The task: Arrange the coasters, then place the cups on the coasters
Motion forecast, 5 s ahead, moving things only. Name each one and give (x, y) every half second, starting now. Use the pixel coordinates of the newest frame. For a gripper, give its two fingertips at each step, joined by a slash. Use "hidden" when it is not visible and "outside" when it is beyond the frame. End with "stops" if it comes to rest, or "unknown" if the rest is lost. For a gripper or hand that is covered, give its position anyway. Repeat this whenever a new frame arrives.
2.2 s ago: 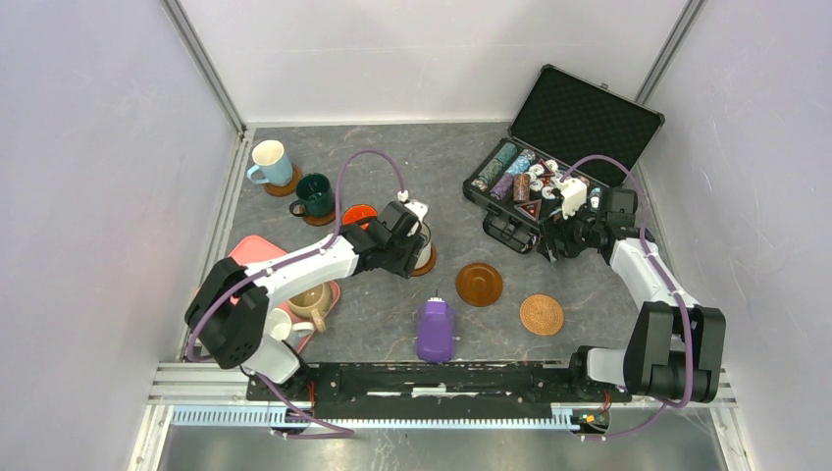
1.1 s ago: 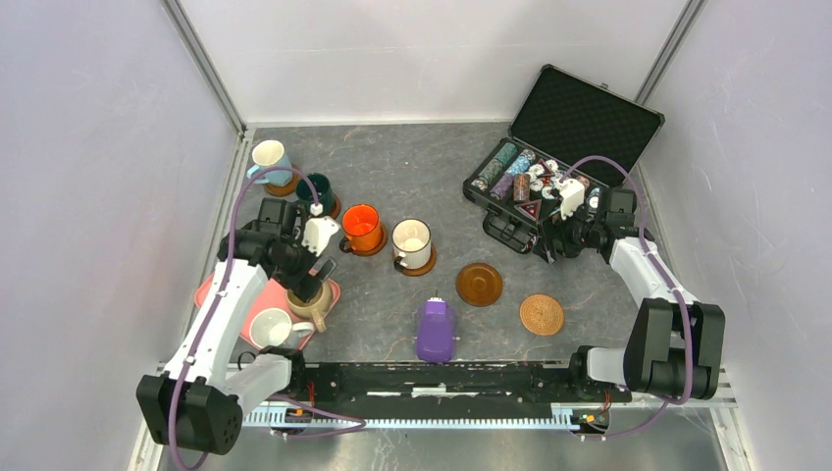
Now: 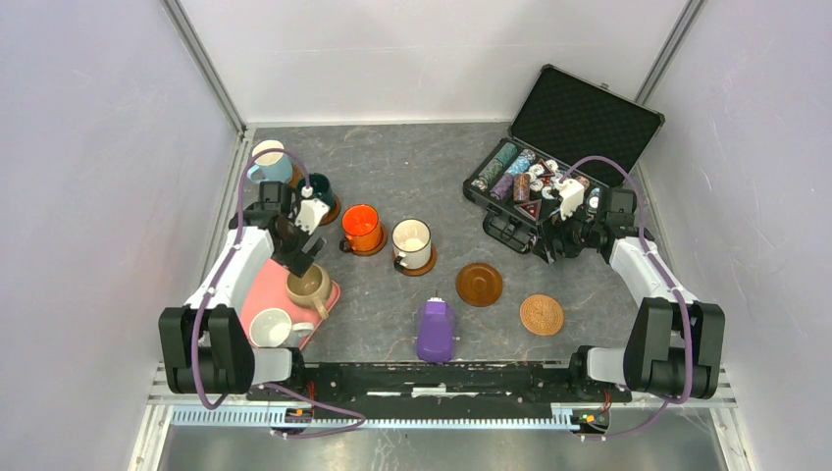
tan ceramic mug: (309, 288) (304, 282) (302, 283) (303, 285) (289, 277) (277, 269) (274, 266) (273, 264) (270, 258) (276, 226) (338, 169)
robot's left gripper: (273, 250)/(301, 270) (262, 237)/(292, 256) (276, 272)/(307, 288) (275, 275)/(308, 287) (263, 266)/(297, 278) (246, 255)/(282, 264) (250, 273)/(286, 279) (245, 277)/(274, 280) (257, 282)/(266, 283) (259, 261)/(262, 261) (309, 182)/(312, 183)

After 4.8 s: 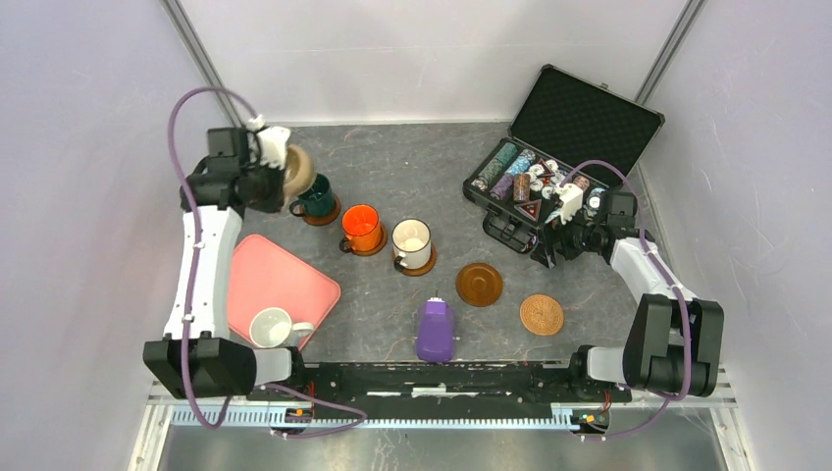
tan ceramic mug: (290, 173) (432, 165) (524, 235) (541, 276) (547, 301) (545, 308) (544, 310) (543, 311) (543, 311) hidden hidden
robot's left gripper: (279, 200)/(282, 200) (410, 189)/(413, 191) (497, 256)/(499, 258) (515, 296)/(517, 298) (520, 322)/(522, 324) (522, 324)/(525, 326) (524, 329)/(527, 331) (525, 323)/(540, 334) (520, 329)/(541, 345) (521, 335)/(544, 352) (517, 332)/(544, 352)
robot's right gripper: (532, 254)/(556, 237) (560, 235)/(591, 224) (584, 235)/(618, 233) (599, 233)/(636, 234) stops

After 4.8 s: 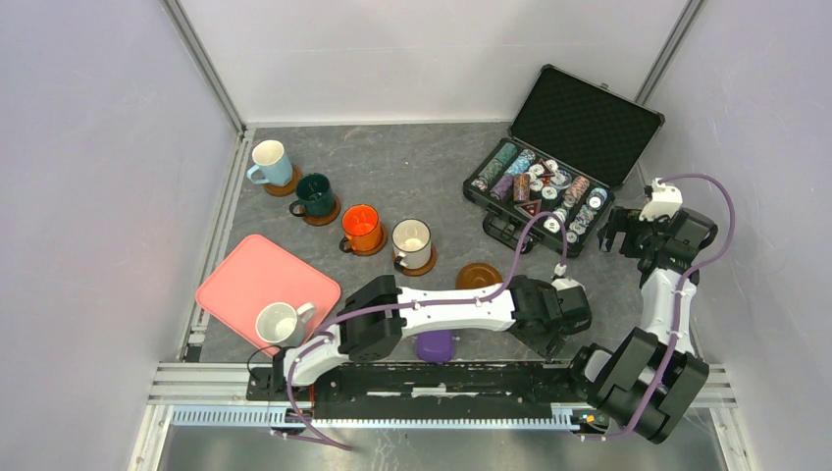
plain white mug: (281, 324) (281, 324) (281, 324) (281, 323) (281, 323) (277, 318) (272, 295) (269, 283) stops
robot's left gripper: (521, 336)/(547, 354) (504, 324)/(536, 347) (463, 237)/(496, 257) (320, 196)/(353, 217) (297, 288)/(312, 314) (302, 304)/(304, 313) (294, 286)/(294, 291) (289, 269)/(286, 284) (281, 223)/(299, 255) (293, 246)/(302, 252) (289, 272)/(294, 275)
robot's right gripper: (600, 231)/(638, 234) (600, 232)/(637, 234) (595, 231)/(632, 232) (593, 232)/(628, 232) (590, 233)/(625, 233) stops

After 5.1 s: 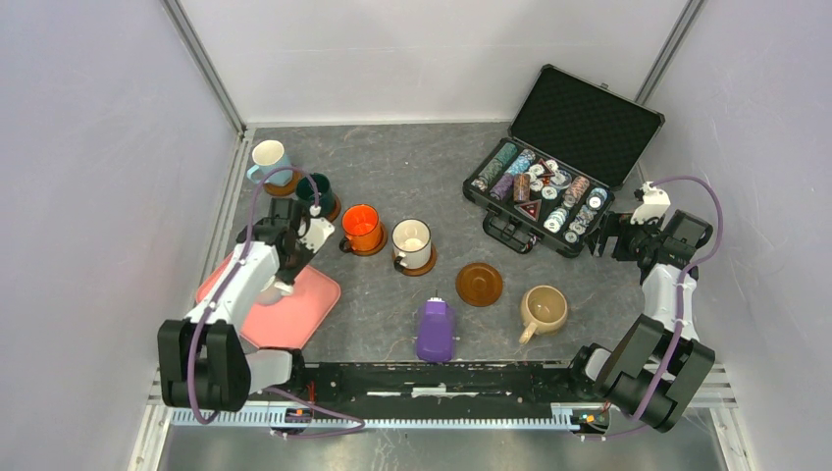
plain white mug: (266, 284) (239, 283) (240, 287) (241, 288) (239, 287) (237, 286) (234, 285) (235, 283) (233, 278) (231, 274) (231, 266)
robot's left gripper: (283, 274)/(288, 278) (253, 264)/(277, 284) (221, 284)/(260, 293) (215, 302)/(255, 298) (223, 292)/(261, 286) (211, 292)/(249, 285) (214, 298)/(251, 290) (227, 303)/(256, 296) (232, 303)/(244, 300) (228, 300)/(240, 297) (231, 296)/(236, 295)

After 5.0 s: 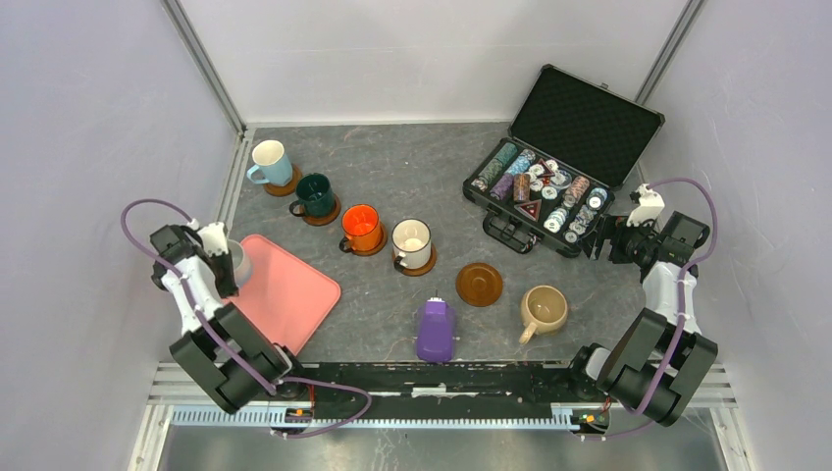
plain white mug: (231, 265) (271, 170) (396, 180) (449, 213) (473, 251) (482, 264) (484, 272) stops
robot's left gripper: (231, 293)/(236, 292) (261, 203)/(267, 204) (387, 198)/(391, 200) (436, 253)/(440, 255) (457, 274)/(462, 276) (469, 284)/(474, 286) (470, 292)/(474, 294) (466, 301)/(471, 303) (464, 297)/(481, 304) (458, 291)/(481, 300) (453, 260)/(487, 276)

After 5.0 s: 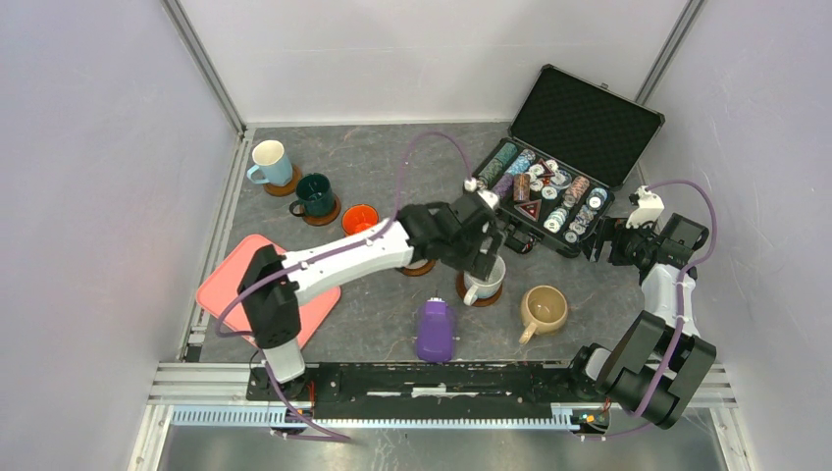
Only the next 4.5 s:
robot's left gripper: (453, 256)/(487, 271) (369, 174)/(403, 175) (285, 200)/(318, 195) (272, 247)/(305, 245) (266, 267)/(295, 278) (287, 285)/(313, 301) (303, 266)/(326, 285) (309, 263)/(332, 281) (314, 257)/(338, 274) (289, 183)/(323, 197)
robot's right gripper: (580, 243)/(612, 242) (579, 242)/(611, 241) (550, 229)/(580, 217) (539, 245)/(568, 226) (540, 249)/(569, 230) (541, 252)/(571, 233) (543, 252)/(572, 233) (544, 252)/(574, 233) (544, 252)/(574, 233) (547, 229)/(577, 209)

